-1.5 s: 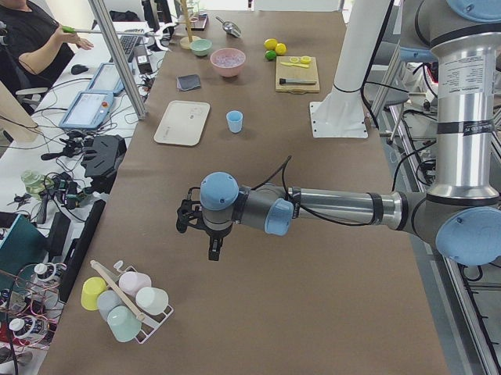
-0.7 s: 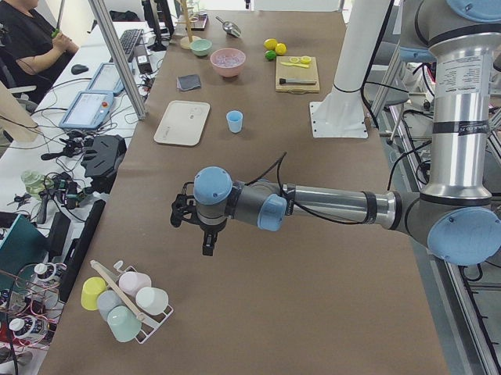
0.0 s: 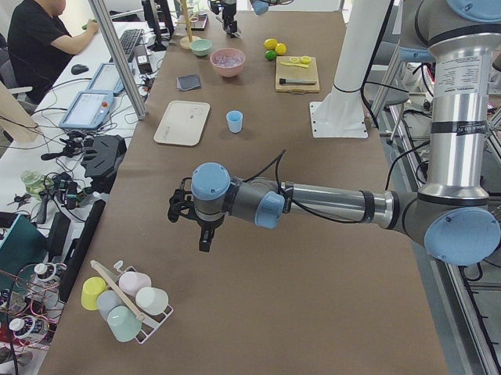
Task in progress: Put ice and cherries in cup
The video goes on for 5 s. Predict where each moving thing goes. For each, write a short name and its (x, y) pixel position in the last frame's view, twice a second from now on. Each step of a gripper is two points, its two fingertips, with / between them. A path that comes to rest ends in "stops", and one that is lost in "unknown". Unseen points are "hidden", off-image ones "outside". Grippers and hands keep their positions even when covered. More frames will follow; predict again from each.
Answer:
clear ice cube: (233, 62) (233, 62) (233, 62) (233, 62) (233, 62) (233, 62) (231, 67) (229, 71) (234, 88) (240, 105) (237, 109)
robot's right gripper: (234, 38)/(228, 30) (239, 54)/(232, 47) (238, 60)/(230, 53) (236, 63)/(229, 56) (237, 65)/(231, 59) (236, 65)/(232, 62) (230, 59)/(227, 55) (229, 71)/(227, 67) (239, 97)/(239, 92) (243, 111)/(243, 106) (241, 113)/(241, 108)

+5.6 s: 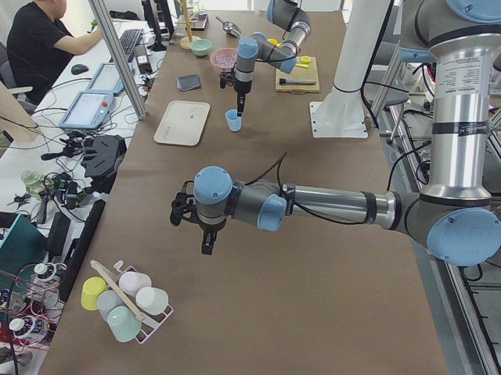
clear ice cube: (227, 60) (227, 60) (227, 60) (227, 60) (227, 60) (227, 60) (227, 60) (228, 60) (228, 60) (229, 70) (232, 95)
robot's right gripper: (240, 116)/(240, 110) (235, 103)/(235, 93) (234, 67)/(232, 59) (225, 57)/(223, 51) (225, 61)/(223, 56) (229, 62)/(226, 57) (232, 67)/(230, 63) (232, 67)/(231, 65) (230, 61)/(228, 60) (231, 73)/(230, 71) (236, 99)/(235, 96)

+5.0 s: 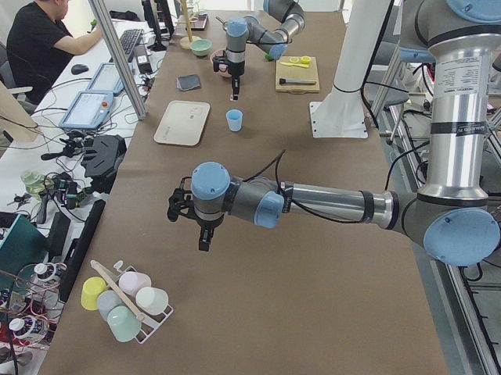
robot's left gripper: (206, 245)/(213, 218) (208, 247)/(214, 220) (208, 248)/(214, 221) (203, 240)/(211, 214) (197, 226)/(207, 200) (192, 209)/(199, 186) (200, 189)/(205, 168) (212, 183)/(218, 165) (225, 196)/(232, 180) (230, 195)/(234, 185) (231, 190)/(233, 186)
robot's right gripper: (236, 100)/(236, 98) (238, 108)/(238, 105) (237, 108)/(236, 100) (215, 77)/(215, 69) (201, 17)/(201, 11) (220, 2)/outside (246, 2)/outside stops

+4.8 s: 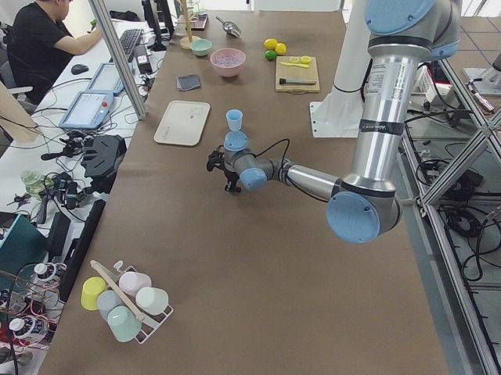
dark red cherries: (234, 190) (232, 186) (232, 165) (233, 142) (234, 119) hidden hidden hidden hidden hidden hidden
robot's left gripper: (231, 191)/(233, 187) (228, 182)/(229, 177) (218, 142)/(219, 138) (226, 109)/(227, 105) (231, 106)/(231, 102) (226, 115)/(226, 99) (187, 147)/(189, 128) (179, 210)/(183, 185) (207, 246)/(211, 217) (209, 253)/(213, 223) (205, 264)/(208, 235)

